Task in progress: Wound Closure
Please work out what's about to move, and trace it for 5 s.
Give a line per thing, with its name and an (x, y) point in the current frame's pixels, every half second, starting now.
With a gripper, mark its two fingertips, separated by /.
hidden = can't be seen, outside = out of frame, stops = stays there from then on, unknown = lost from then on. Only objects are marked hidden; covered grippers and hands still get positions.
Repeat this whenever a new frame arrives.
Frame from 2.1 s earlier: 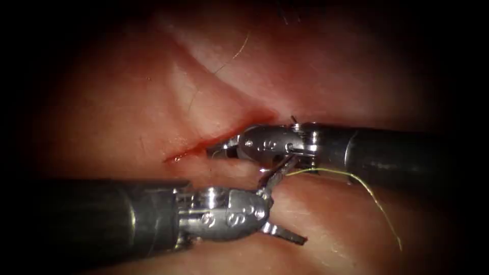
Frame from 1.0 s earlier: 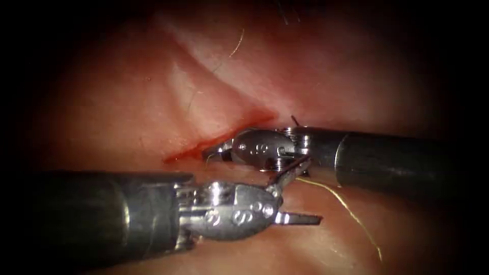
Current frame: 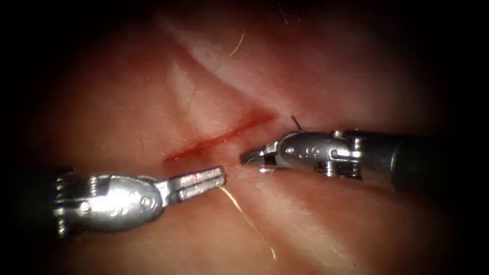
yellow suture thread: (225, 167) (191, 176) (180, 180) (184, 180) (209, 171) (219, 160) (225, 155) (232, 153) (233, 156) stops
left gripper: (223, 170)/(225, 181) (131, 171)/(133, 183) (104, 153)/(105, 165) (114, 154)/(116, 164) (166, 142)/(167, 153) (176, 114)/(177, 124) (180, 105)/(181, 115) (185, 114)/(185, 122) (203, 139)/(204, 148) (225, 164)/(226, 172) (242, 181)/(243, 191)
right gripper: (240, 157)/(242, 163) (251, 163)/(252, 169) (255, 146)/(263, 191) (280, 127)/(289, 167) (218, 134)/(221, 145) (200, 155)/(202, 161) (199, 153)/(202, 160) (208, 135)/(210, 142) (209, 116)/(211, 124) (200, 93)/(203, 128) (197, 96)/(199, 137)

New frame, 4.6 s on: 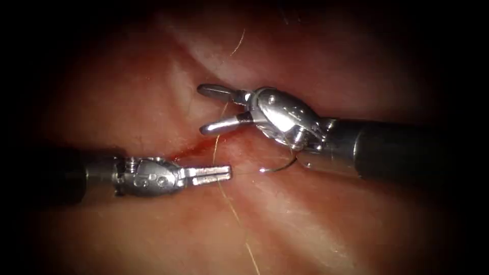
yellow suture thread: (229, 157) (232, 159) (234, 158) (235, 153) (237, 149) (237, 145) (235, 145) (228, 153) (224, 153) (220, 150) (217, 147)
left gripper: (230, 169)/(231, 176) (245, 185)/(245, 194) (248, 169)/(248, 179) (242, 132)/(242, 142) (235, 95)/(236, 105) (230, 73)/(231, 81) (218, 72)/(219, 79) (209, 93)/(209, 101) (204, 108)/(204, 116) (204, 131)/(204, 138) (217, 159)/(217, 167)
right gripper: (198, 89)/(201, 131) (197, 98)/(198, 138) (196, 111)/(198, 151) (194, 127)/(200, 168) (193, 143)/(202, 184) (191, 155)/(206, 195) (189, 163)/(207, 203) (192, 138)/(206, 181) (197, 127)/(211, 171) (201, 111)/(213, 156) (200, 101)/(208, 142)

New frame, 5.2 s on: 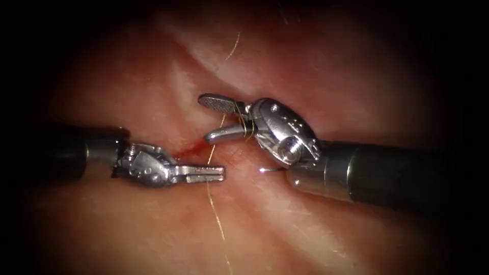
yellow suture thread: (217, 145) (225, 145) (219, 143) (218, 143) (215, 143) (213, 143) (213, 144) (211, 146) (208, 149) (199, 144) (201, 133)
left gripper: (225, 170)/(225, 178) (236, 170)/(236, 179) (231, 157)/(231, 166) (228, 150)/(228, 157) (227, 147)/(227, 155) (225, 149)/(225, 157) (223, 151)/(223, 159) (215, 148)/(215, 156) (196, 137)/(196, 145) (147, 64)/(148, 71) outside
right gripper: (199, 99)/(205, 138) (215, 89)/(212, 117) (212, 75)/(205, 100) (213, 67)/(204, 90) (209, 60)/(196, 82) (198, 59)/(189, 74) (192, 63)/(189, 69) (190, 74)/(188, 80) (193, 92)/(190, 98) (209, 116)/(207, 122) (219, 146)/(217, 152)

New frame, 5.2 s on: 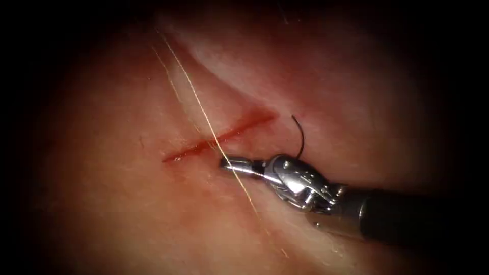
yellow suture thread: (205, 130) (204, 124) (206, 125) (209, 130) (212, 134) (208, 134) (190, 134) (174, 140) (164, 153) (153, 157) (153, 164)
left gripper: outside outside outside outside outside outside outside outside (151, 87)/(151, 97) (149, 90)/(150, 100) (157, 113)/(159, 123)
right gripper: (222, 160)/(220, 165) (223, 179)/(221, 185) (228, 196)/(226, 202) (238, 213)/(236, 219) (244, 226)/(243, 233) (243, 234)/(241, 240) (243, 234)/(245, 255) (258, 204)/(264, 243) (281, 156)/(289, 195) (167, 175)/(170, 192) (105, 149)/(105, 156)

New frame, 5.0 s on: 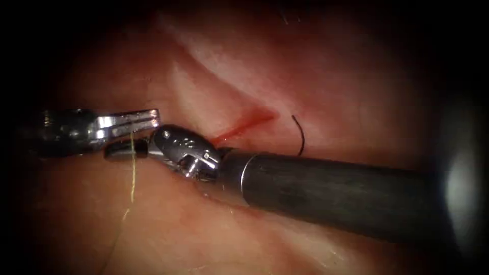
yellow suture thread: (153, 164) (160, 168) (187, 168) (208, 168) (210, 168) (202, 168) (200, 170) (199, 174) (195, 180) (195, 180) (195, 176)
left gripper: (157, 113)/(159, 123) (162, 152)/(163, 161) (191, 143)/(193, 151) (213, 154)/(214, 162) (222, 150)/(222, 157) (209, 130)/(209, 137) (203, 138)/(203, 145) (199, 140)/(199, 146) (193, 142)/(193, 149) (190, 144)/(190, 151) (189, 149)/(189, 155)
right gripper: (105, 149)/(105, 156) (112, 101)/(111, 108) (167, 98)/(168, 105) (228, 112)/(231, 121) (227, 114)/(245, 145) (228, 154)/(254, 182) (216, 182)/(249, 205) (209, 202)/(241, 222) (199, 210)/(230, 227) (208, 212)/(223, 220) (213, 207)/(220, 210)

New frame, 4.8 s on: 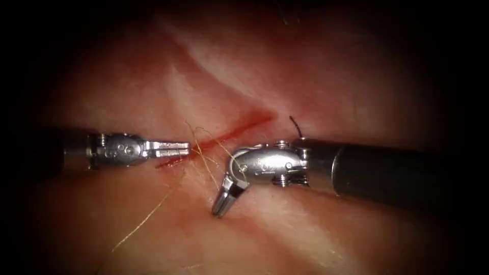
yellow suture thread: (195, 180) (195, 170) (204, 171) (207, 174) (208, 176) (209, 172) (210, 169) (208, 168) (212, 167) (218, 167) (215, 161)
left gripper: (189, 145)/(189, 152) (189, 154)/(189, 160) (203, 208)/(203, 215) outside outside outside outside outside outside outside outside
right gripper: (213, 213)/(219, 216) (214, 199)/(220, 202) (212, 149)/(217, 153) (201, 123)/(205, 128) (188, 102)/(191, 108) (181, 96)/(184, 102) (174, 85)/(177, 91) (172, 79)/(174, 85) (174, 74)/(176, 80) (176, 69)/(179, 74) (212, 21)/(213, 54)

